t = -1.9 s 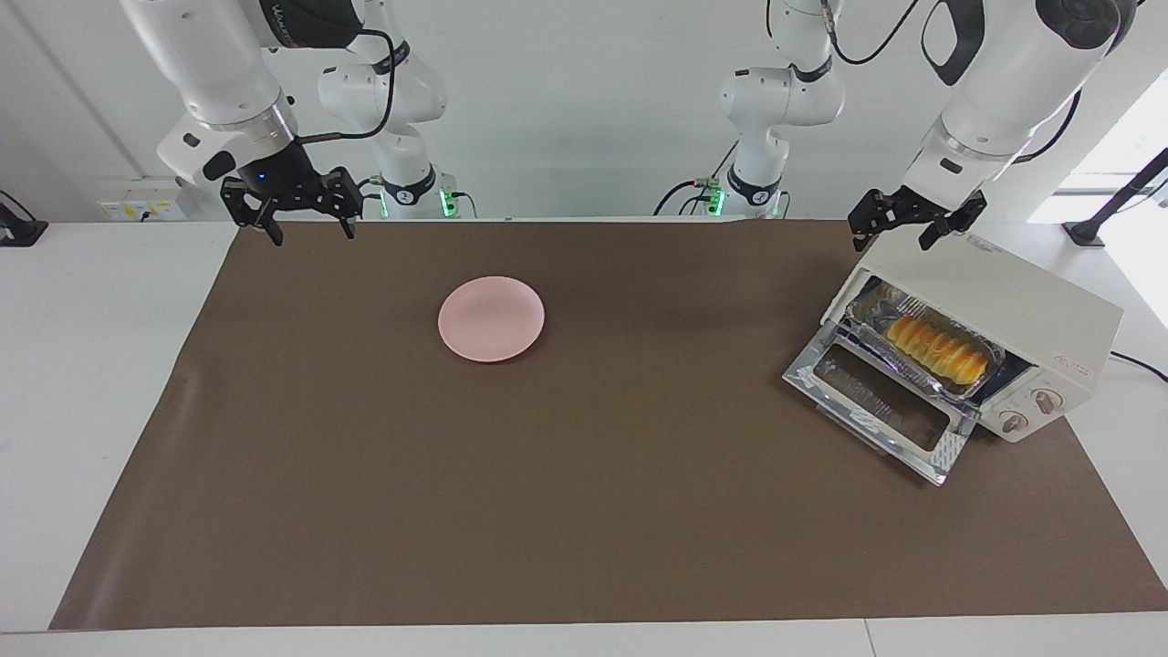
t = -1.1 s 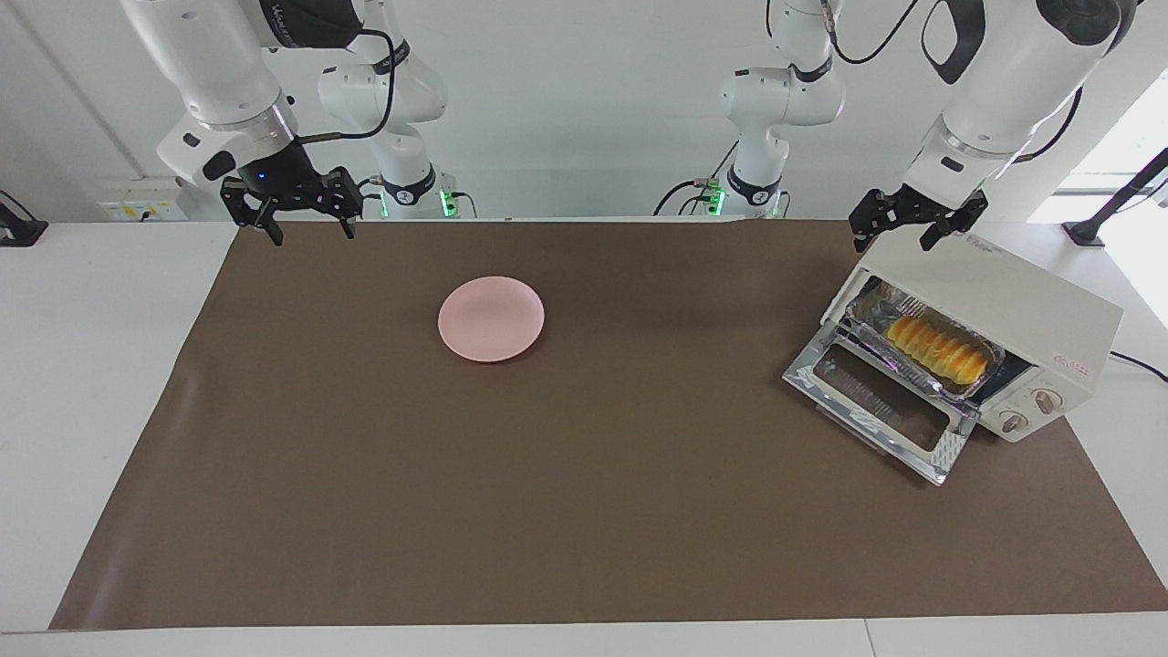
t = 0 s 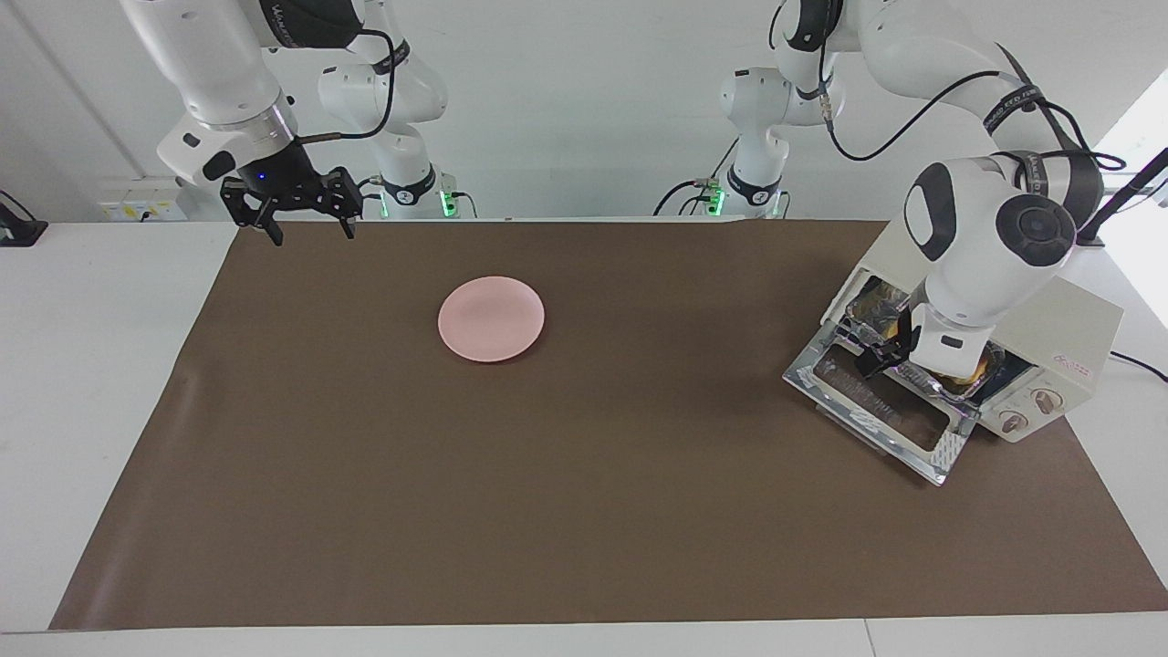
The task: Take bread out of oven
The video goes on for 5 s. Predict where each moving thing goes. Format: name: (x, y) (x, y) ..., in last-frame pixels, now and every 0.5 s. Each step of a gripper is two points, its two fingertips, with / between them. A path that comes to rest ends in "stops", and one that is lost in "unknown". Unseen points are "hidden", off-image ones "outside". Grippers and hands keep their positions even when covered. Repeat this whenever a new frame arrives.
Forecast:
foil tray: (925, 341) (925, 341) (925, 341) (928, 346) (922, 379) (873, 404) (704, 382) (652, 375) stops
yellow ridged bread: (936, 349) (936, 349) (936, 349) (938, 352) (931, 384) (880, 410) (710, 397) (657, 395) stops
robot's left gripper: (871, 375)/(922, 353) (864, 366)/(910, 343) (855, 368)/(898, 346) (852, 367)/(882, 351) (865, 362)/(866, 362) (787, 375)/(788, 375) (646, 348)/(647, 348) (619, 351)/(619, 351) (604, 352)/(632, 351) (668, 346)/(722, 337) (814, 288)/(869, 277)

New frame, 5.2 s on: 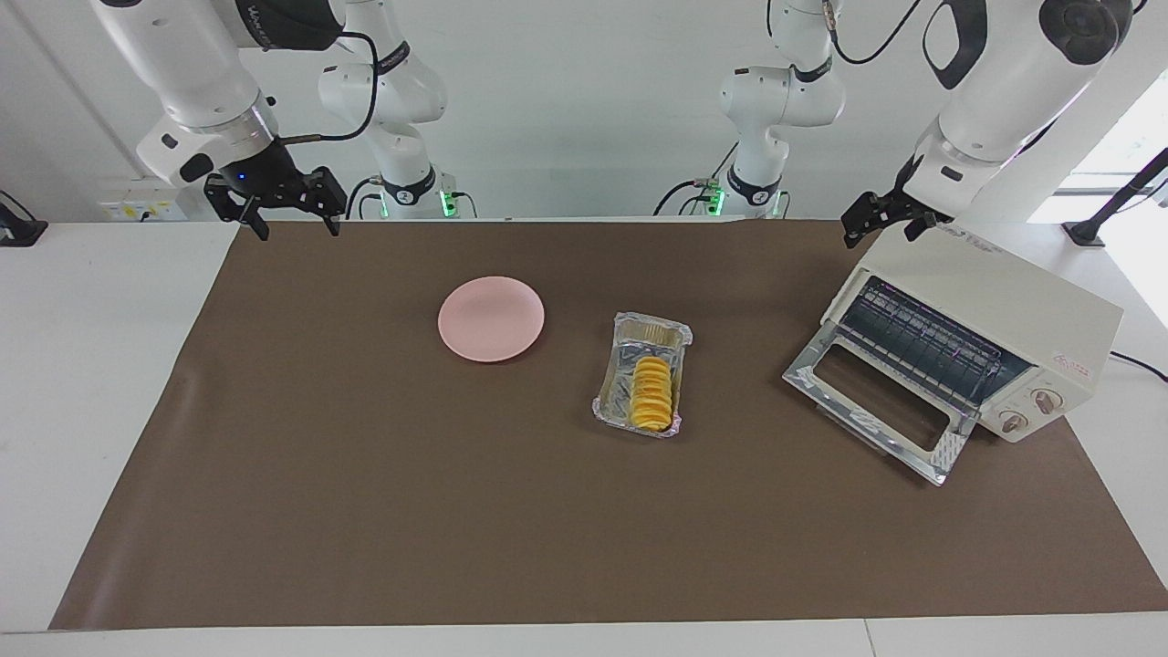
foil tray: (642, 374) (642, 374) (642, 374) (642, 374) (642, 374) (642, 374) (633, 375) (591, 398) (531, 434) (470, 471) (453, 480)
yellow ridged bread: (652, 392) (652, 392) (652, 392) (652, 392) (652, 392) (652, 392) (642, 394) (600, 417) (540, 454) (481, 490) (469, 498)
robot's right gripper: (267, 234)/(333, 231) (351, 264)/(411, 267) (437, 312)/(492, 320) (519, 330)/(568, 342) (573, 345)/(617, 363) (576, 357)/(615, 373) (590, 373)/(596, 375) (596, 374)/(597, 375) (482, 431)/(483, 431) (427, 480)/(428, 480) (410, 486)/(423, 485)

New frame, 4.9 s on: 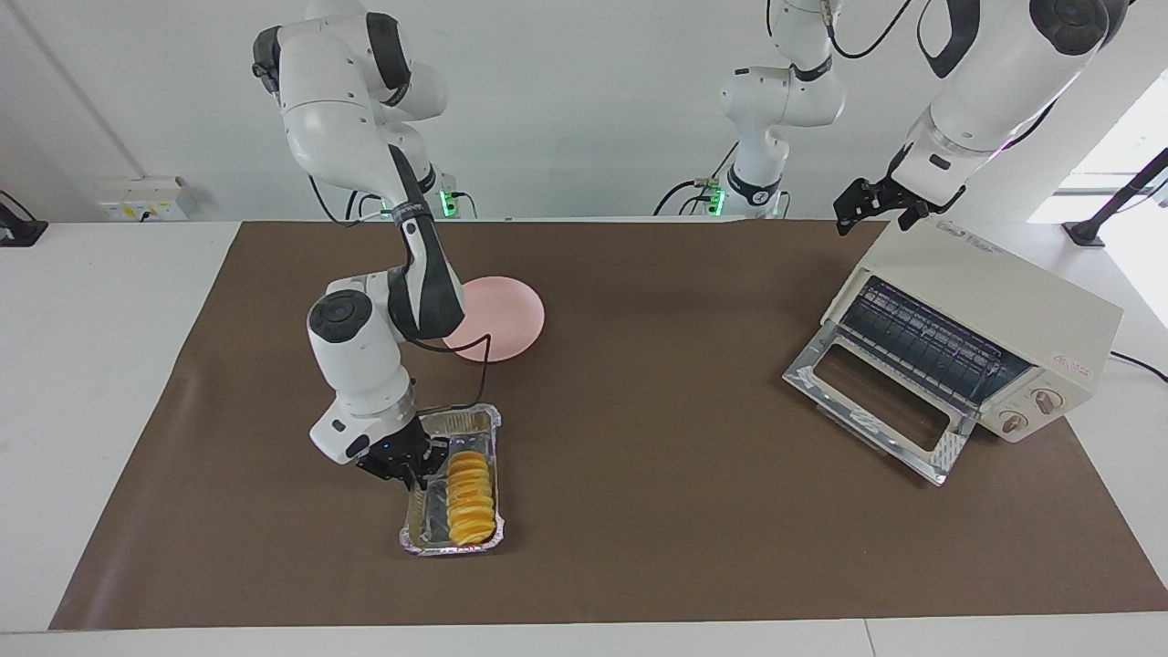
yellow ridged bread: (469, 498) (469, 498) (469, 498) (469, 498) (469, 498) (469, 500) (461, 490) (454, 461) (463, 410) (480, 319) (490, 322)
robot's right gripper: (413, 487)/(420, 486) (394, 452)/(447, 446) (421, 460)/(480, 452) (424, 484)/(481, 475) (442, 492)/(477, 488) (458, 491)/(464, 491) (447, 479)/(453, 478) (449, 440)/(455, 440) (458, 357)/(463, 357) (473, 292)/(478, 292) (486, 311)/(491, 311)

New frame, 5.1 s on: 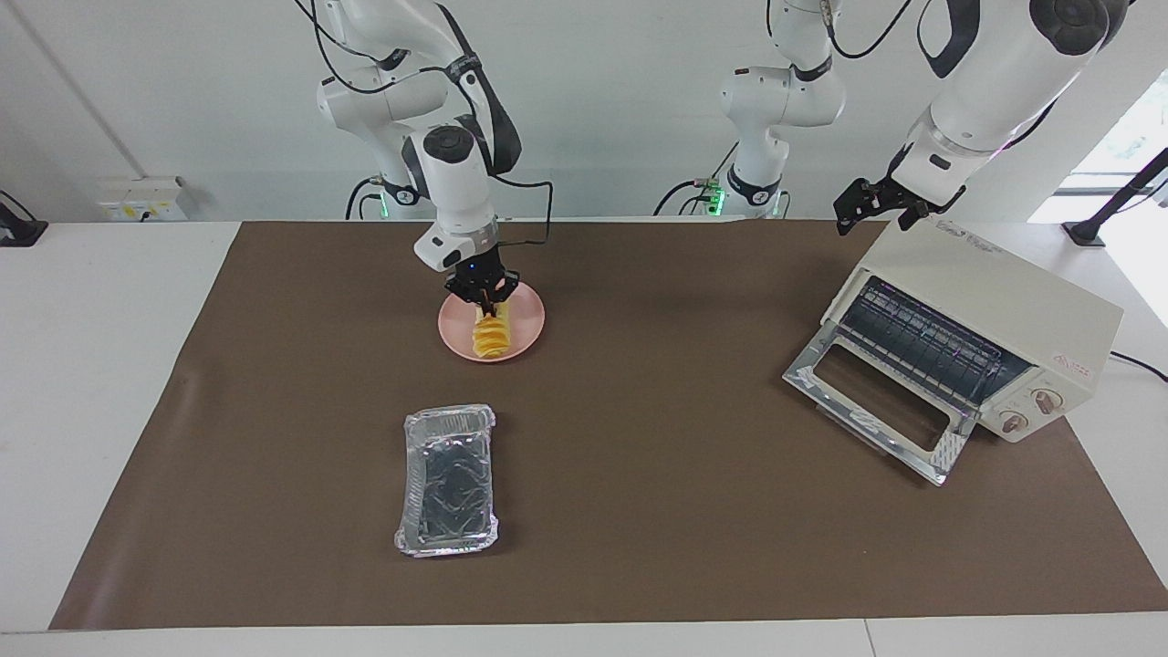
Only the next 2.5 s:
robot's right gripper: (488, 315)/(492, 315) (481, 317)/(501, 317) (423, 302)/(477, 303) (306, 262)/(371, 257) (298, 242)/(365, 236) (291, 243)/(358, 239)

